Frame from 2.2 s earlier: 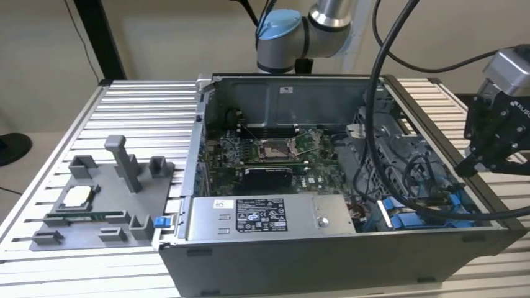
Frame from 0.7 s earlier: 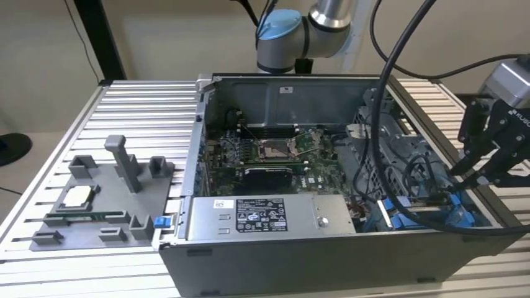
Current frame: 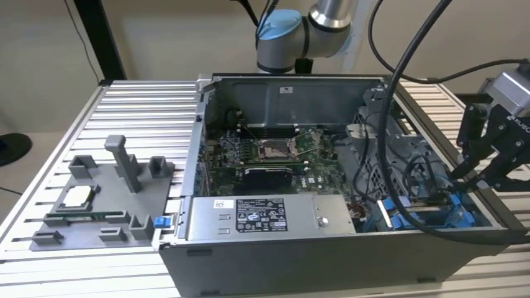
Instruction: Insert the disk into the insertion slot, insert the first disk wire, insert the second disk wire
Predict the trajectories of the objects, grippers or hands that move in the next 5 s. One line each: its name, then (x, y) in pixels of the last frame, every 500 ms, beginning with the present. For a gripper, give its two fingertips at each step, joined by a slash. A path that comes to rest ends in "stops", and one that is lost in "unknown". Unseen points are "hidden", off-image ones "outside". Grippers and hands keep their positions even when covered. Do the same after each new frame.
gripper: (446, 154)/(486, 205) (445, 155)/(486, 206) (457, 185)/(457, 185) (456, 185)/(456, 185) (456, 185)/(456, 185) (457, 185)/(457, 185) (457, 185)/(457, 185) (446, 157)/(487, 208) stops

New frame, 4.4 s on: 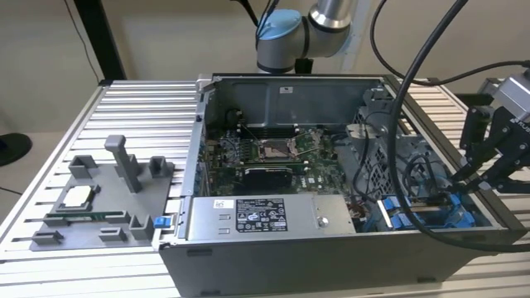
gripper: (447, 155)/(489, 206) (446, 157)/(487, 208) (458, 186)/(458, 186) (458, 186)/(458, 186) (457, 187)/(457, 187) (457, 187)/(457, 187) (456, 188)/(456, 188) (444, 159)/(484, 210) (443, 159)/(483, 210) (452, 184)/(456, 189) (452, 183)/(455, 188)

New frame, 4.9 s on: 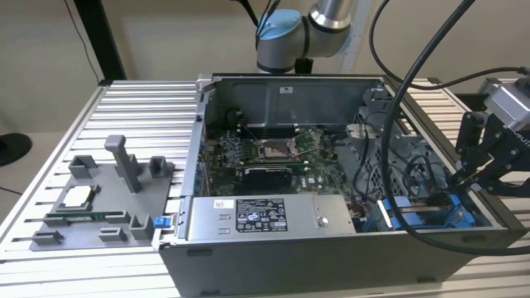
black disk cable: (408, 170) (409, 169) (409, 169) (410, 168) (410, 167) (410, 165) (407, 164) (403, 164) (399, 164) stops
gripper: (452, 183)/(455, 188) (451, 183)/(455, 188) (452, 180)/(456, 186) (455, 174)/(459, 179) (457, 166)/(461, 171) (450, 163)/(454, 168) (438, 162)/(442, 168) (423, 163)/(426, 168) (407, 163)/(410, 169) (401, 164)/(405, 169) (401, 164)/(405, 169)

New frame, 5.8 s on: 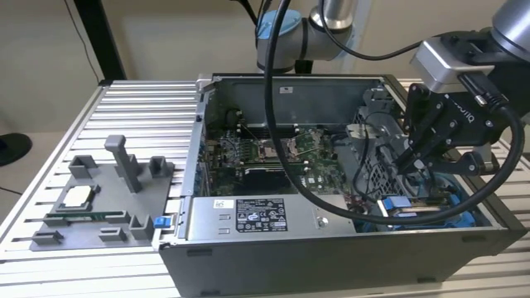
black disk cable: (395, 165) (396, 166) (397, 166) (400, 167) (402, 168) (402, 169) (403, 169) (403, 171) stops
gripper: (401, 164)/(404, 170) (398, 165)/(401, 171) (403, 166)/(407, 172) (409, 168)/(413, 173) (414, 170)/(417, 175) (416, 171)/(419, 176) (415, 172)/(419, 177) (416, 175)/(419, 180) (415, 178)/(419, 183) (415, 181)/(418, 186) (416, 183)/(419, 189)

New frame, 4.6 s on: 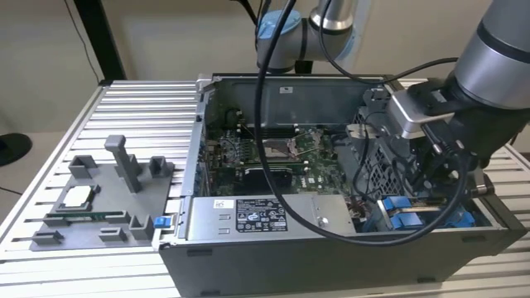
gripper: (415, 181)/(418, 187) (416, 184)/(419, 189) (419, 185)/(422, 190) (421, 187)/(425, 193) (421, 188)/(424, 194) (422, 188)/(425, 194) (422, 189)/(425, 195) stops

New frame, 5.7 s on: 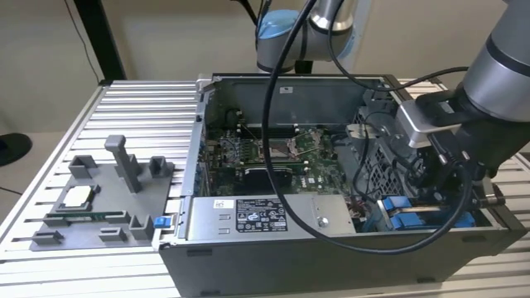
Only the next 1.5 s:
gripper: (416, 160)/(446, 213) (423, 149)/(455, 203) (426, 142)/(460, 197) (426, 142)/(460, 197)

